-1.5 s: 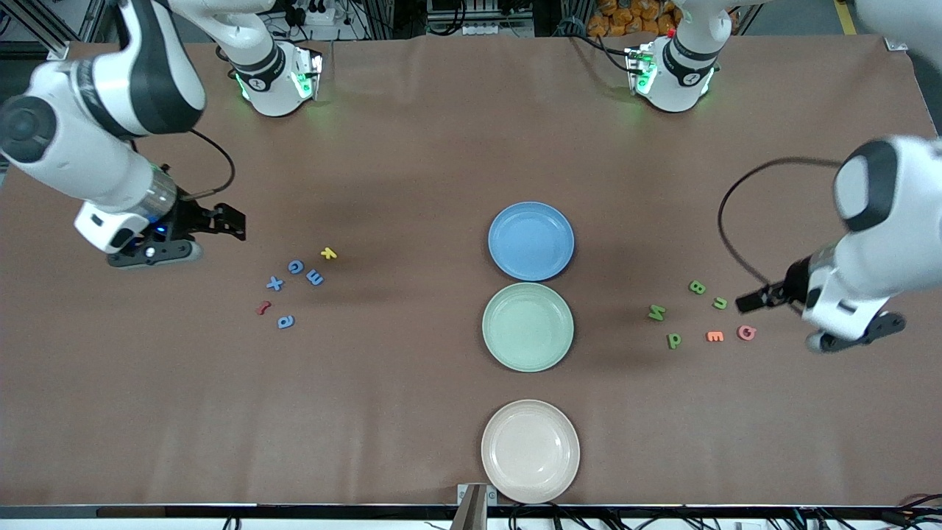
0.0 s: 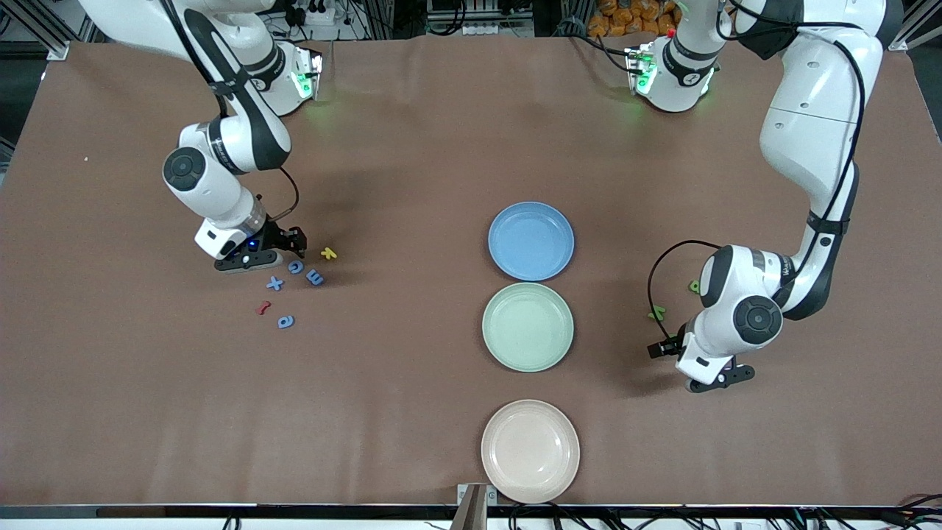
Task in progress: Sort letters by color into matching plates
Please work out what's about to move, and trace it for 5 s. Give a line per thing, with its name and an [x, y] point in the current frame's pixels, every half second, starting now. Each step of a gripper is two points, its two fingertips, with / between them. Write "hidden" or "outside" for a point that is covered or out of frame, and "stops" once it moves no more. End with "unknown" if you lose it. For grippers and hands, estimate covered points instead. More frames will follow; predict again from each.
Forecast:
blue letter G: [296, 266] [296, 266] [296, 266] [296, 266] [296, 266] hidden hidden hidden hidden [508, 224] [509, 224]
robot's left gripper: [658, 351]/[696, 341] [658, 344]/[696, 333] [664, 341]/[682, 335] [670, 348]/[681, 343] [605, 358]/[616, 352] [536, 349]/[546, 343] [527, 352]/[551, 339] [583, 366]/[614, 342] [634, 349]/[662, 322] [655, 334]/[678, 305] [646, 335]/[660, 301]
robot's right gripper: [273, 259]/[301, 255] [281, 261]/[307, 256] [284, 262]/[308, 257] [285, 263]/[306, 259] [284, 269]/[304, 266] [287, 272]/[300, 270] [310, 269]/[324, 269] [387, 252]/[401, 255] [457, 238]/[470, 243] [501, 224]/[513, 229] [481, 226]/[511, 240]

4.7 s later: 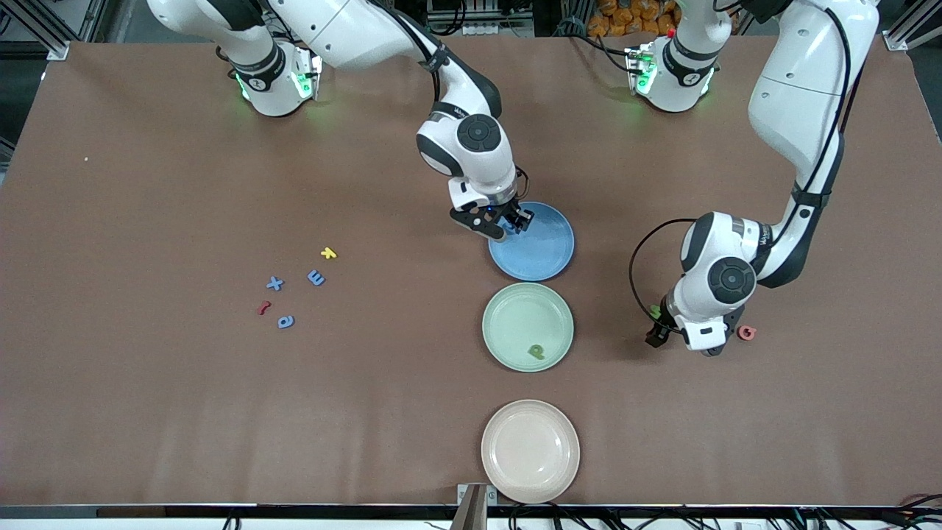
green letter N: [656, 312] hidden hidden hidden hidden hidden [542, 337] stops
robot's left gripper: [653, 335]/[671, 302] [645, 334]/[659, 300] [644, 334]/[657, 303] [648, 329]/[653, 317] [626, 353]/[631, 341] [543, 342]/[550, 331] [547, 349]/[567, 323] [621, 356]/[642, 324] [655, 330]/[676, 298] [682, 312]/[703, 282] [689, 301]/[707, 272]
robot's right gripper: [499, 220]/[519, 229] [438, 245]/[470, 258] [322, 290]/[356, 296] [287, 293]/[318, 283] [309, 278]/[334, 263] [306, 282]/[325, 269] [305, 286]/[322, 275] [309, 286]/[318, 280] [353, 280]/[363, 276] [413, 257]/[424, 255] [483, 228]/[494, 228]

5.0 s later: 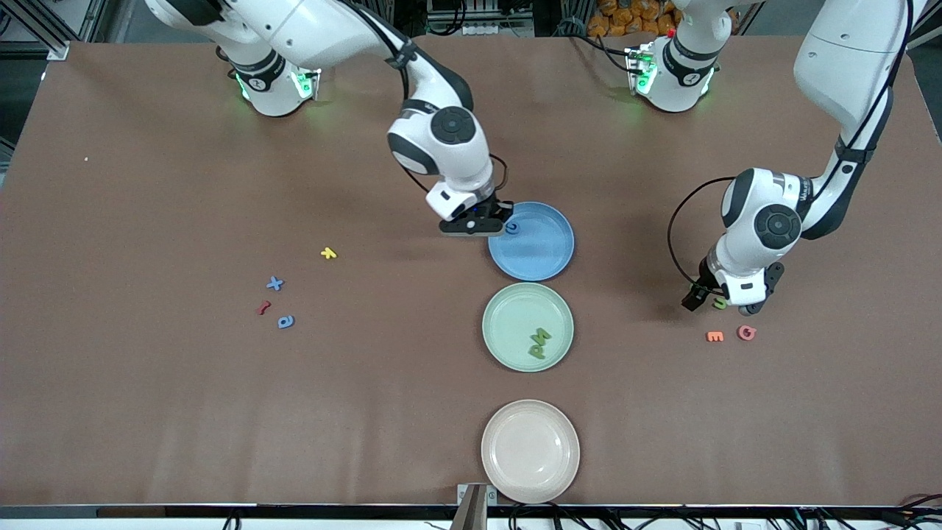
green letter B: hidden [696, 287] hidden hidden hidden hidden hidden [543, 352] stops
robot's left gripper: [689, 301]/[707, 272] [695, 302]/[712, 273] [689, 306]/[705, 278] [689, 302]/[696, 291] [682, 324]/[687, 313] [576, 349]/[582, 338] [543, 343]/[553, 328] [600, 356]/[618, 325] [675, 346]/[698, 316] [714, 326]/[732, 295] [716, 327]/[727, 294]
robot's right gripper: [483, 228]/[494, 228] [505, 227]/[517, 228] [487, 241]/[512, 244] [401, 287]/[427, 285] [301, 317]/[327, 311] [254, 320]/[281, 315] [261, 324]/[287, 319] [273, 324]/[297, 320] [279, 324]/[293, 322] [332, 313]/[346, 312] [428, 272]/[442, 273]

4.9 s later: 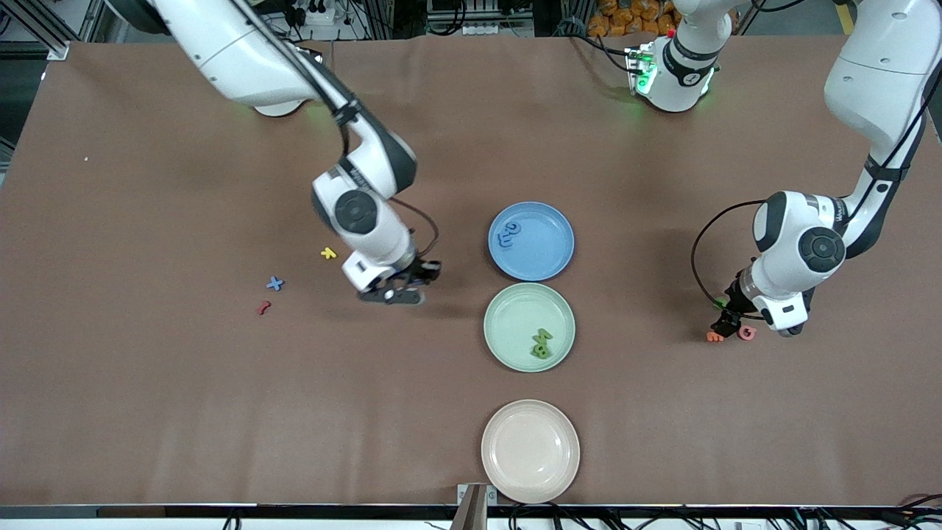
green letter U: [720, 303] hidden hidden hidden hidden hidden hidden hidden [515, 319] stops
robot's left gripper: [718, 327]/[730, 294] [714, 326]/[725, 293] [711, 324]/[722, 291] [715, 319]/[722, 298] [711, 317]/[715, 305] [654, 337]/[659, 325] [545, 328]/[552, 316] [578, 355]/[602, 325] [638, 337]/[676, 315] [678, 282]/[724, 268] [737, 225]/[784, 212]
robot's right gripper: [411, 280]/[426, 281] [486, 242]/[500, 243] [508, 230]/[524, 233] [481, 252]/[506, 257] [374, 277]/[400, 279] [274, 274]/[302, 280] [248, 281]/[275, 288] [258, 280]/[281, 287] [267, 283]/[280, 286] [304, 284]/[316, 288] [405, 255]/[417, 260]

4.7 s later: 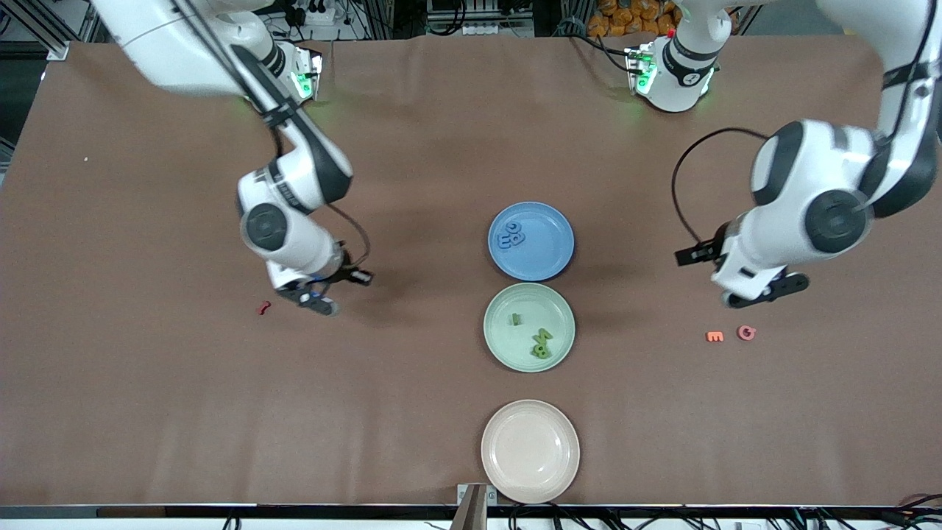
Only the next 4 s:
robot's left gripper: [685, 258]/[730, 244] [777, 209]/[826, 195] [789, 207]/[845, 199] [803, 204]/[866, 199] [813, 206]/[879, 202] [806, 206]/[872, 207] stops
robot's right gripper: [348, 277]/[360, 282] [446, 240]/[458, 245] [499, 229]/[511, 236] [503, 236]/[526, 251] [463, 231]/[501, 245] [338, 213]/[388, 215] [178, 205]/[235, 203] [85, 209]/[144, 207] [81, 208]/[142, 204]

